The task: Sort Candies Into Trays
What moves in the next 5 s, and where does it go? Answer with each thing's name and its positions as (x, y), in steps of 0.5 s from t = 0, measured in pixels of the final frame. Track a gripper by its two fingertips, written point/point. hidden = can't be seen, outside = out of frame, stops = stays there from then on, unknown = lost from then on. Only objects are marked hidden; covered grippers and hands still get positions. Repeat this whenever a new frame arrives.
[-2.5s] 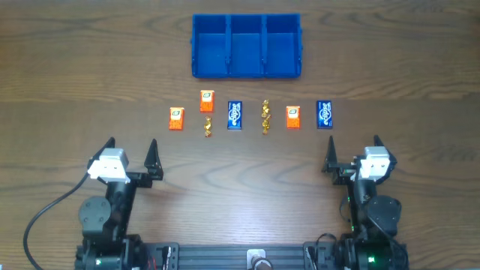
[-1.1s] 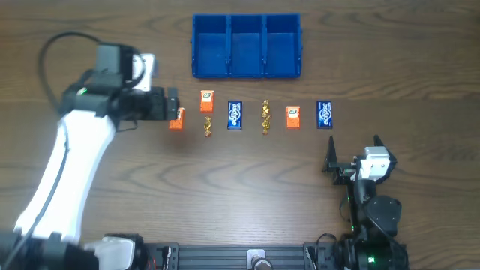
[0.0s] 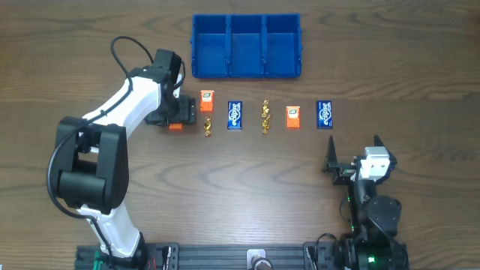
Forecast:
orange Tic Tac box: (176, 119) hidden hidden hidden (209, 39) hidden (211, 61) (211, 61) (211, 61) hidden (211, 61)
orange Tic Tac box: (207, 101) (207, 101) (207, 101) (207, 101) (207, 101) (207, 101) hidden hidden hidden (214, 42) hidden
robot's left gripper: (169, 112)/(196, 112) (176, 113)/(187, 113) (190, 42)/(203, 42) (208, 32)/(220, 32) (205, 28)/(218, 28) (215, 21)/(249, 22) (201, 94)/(226, 93) (201, 100)/(228, 100) (211, 99)/(219, 99) (211, 22)/(224, 22) (211, 36)/(223, 36)

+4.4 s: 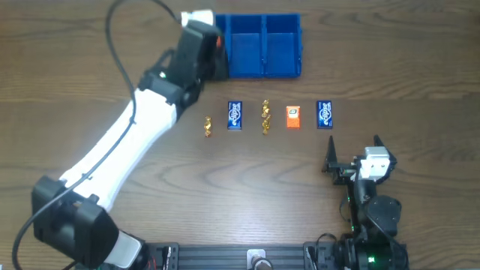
orange Tic Tac box: (214, 42) hidden hidden (211, 62) stops
orange Tic Tac box: (293, 117) (293, 117) (293, 117) hidden hidden hidden hidden hidden hidden hidden (211, 59)
robot's left gripper: (215, 50)/(227, 50) (212, 35)/(223, 35) (203, 38)/(223, 38) (290, 58)/(323, 63) (292, 106)/(320, 107) (287, 118)/(313, 119) (294, 120)/(304, 120) (277, 51)/(291, 52) (202, 34)/(215, 34) (208, 45)/(219, 45) (189, 34)/(226, 35)

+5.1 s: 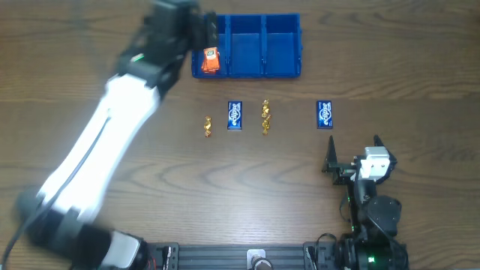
robot's left gripper: (173, 6)/(215, 8) (76, 76)/(127, 75) (102, 123)/(148, 131) (126, 133)/(166, 141) stops
robot's right gripper: (333, 135)/(375, 135) (333, 135)/(375, 135) (333, 135)/(375, 135) (333, 135)/(375, 135) (333, 135)/(375, 135) (326, 96)/(369, 91) (311, 108)/(344, 109) (309, 119)/(342, 120) (311, 120)/(339, 121) (319, 118)/(330, 119) (283, 46)/(296, 45)

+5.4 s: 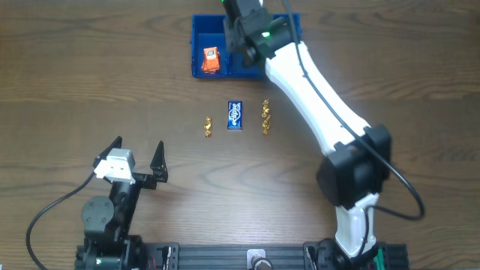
robot's right gripper: (237, 23)/(250, 22) (244, 39)/(256, 39) (243, 39)/(255, 39) (229, 40)/(264, 41) (215, 92)/(253, 89) (219, 119)/(252, 118) (225, 118)/(247, 118) (230, 117)/(241, 116) (239, 18)/(253, 18) (239, 35)/(252, 34) (228, 36)/(263, 36)

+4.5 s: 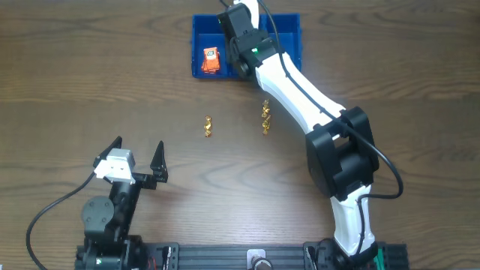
gold-wrapped candy: (208, 126) (208, 126) (208, 126) (208, 126) (208, 126) (208, 126) (208, 126) hidden hidden hidden (278, 68)
robot's right gripper: (239, 35)/(252, 34) (228, 36)/(263, 36) (195, 57)/(236, 49) (189, 121)/(222, 117) (194, 122)/(225, 122) (198, 123)/(224, 124) (199, 123)/(220, 123) (207, 122)/(211, 122) (255, 43)/(260, 44) (284, 16)/(289, 16) (276, 11)/(294, 13)

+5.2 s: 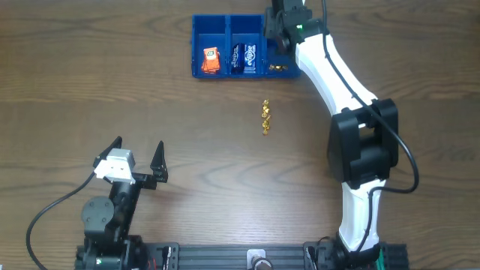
gold-wrapped candy: (265, 124) (265, 124) hidden hidden (265, 124) hidden hidden hidden hidden (282, 51) (282, 51)
robot's right gripper: (274, 13)/(297, 16) (253, 84)/(278, 86) (256, 121)/(275, 123) (258, 121)/(273, 122) (264, 123)/(269, 124) (297, 19)/(303, 20) (282, 26)/(288, 27) (278, 23)/(292, 24) (258, 85)/(275, 85) (258, 111)/(271, 112) (257, 104)/(274, 106)

